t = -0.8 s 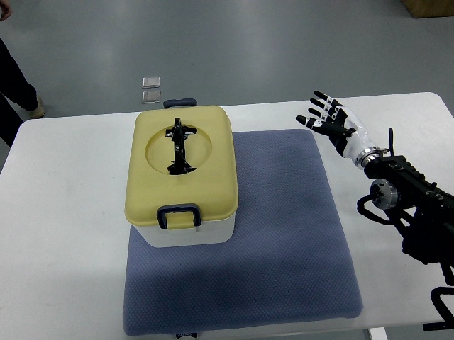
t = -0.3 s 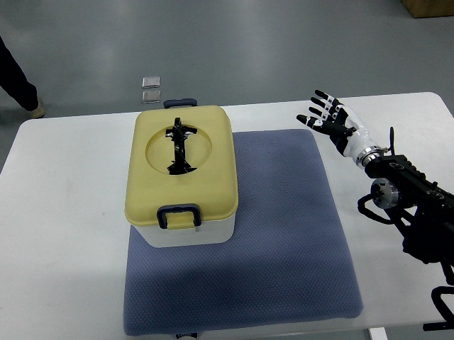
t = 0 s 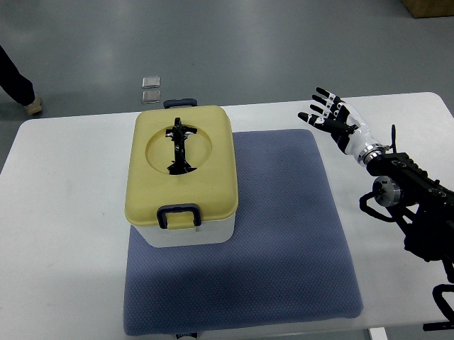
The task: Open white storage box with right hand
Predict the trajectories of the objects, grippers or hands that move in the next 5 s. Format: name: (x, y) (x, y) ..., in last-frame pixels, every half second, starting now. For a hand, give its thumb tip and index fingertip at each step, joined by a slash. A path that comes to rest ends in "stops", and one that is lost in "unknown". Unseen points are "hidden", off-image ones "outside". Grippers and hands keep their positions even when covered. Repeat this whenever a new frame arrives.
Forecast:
white and black robot hand: (299, 115)/(317, 89) (301, 111)/(320, 85) (302, 90)/(319, 58) (303, 70)/(319, 31) (244, 71)/(227, 10) (215, 109)/(167, 60) (207, 130)/(148, 99) (201, 145)/(137, 131) (199, 153)/(143, 150) (199, 155)/(160, 161) (189, 152)/(171, 158)

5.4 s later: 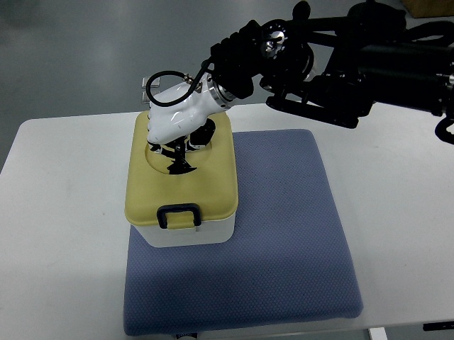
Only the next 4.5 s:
yellow lid with black handle: (181, 164) (175, 136) (190, 89) (254, 87) (296, 106) (315, 130) (311, 150) (309, 155) stops
white and black robot hand: (187, 147)/(175, 156) (182, 104)/(169, 109) (202, 54)/(189, 57) (262, 57)/(249, 58) (302, 79)/(291, 78) (322, 108)/(312, 105) (321, 133)/(310, 131) (313, 128)/(301, 115) (299, 94)/(288, 56) (292, 63)/(295, 16)

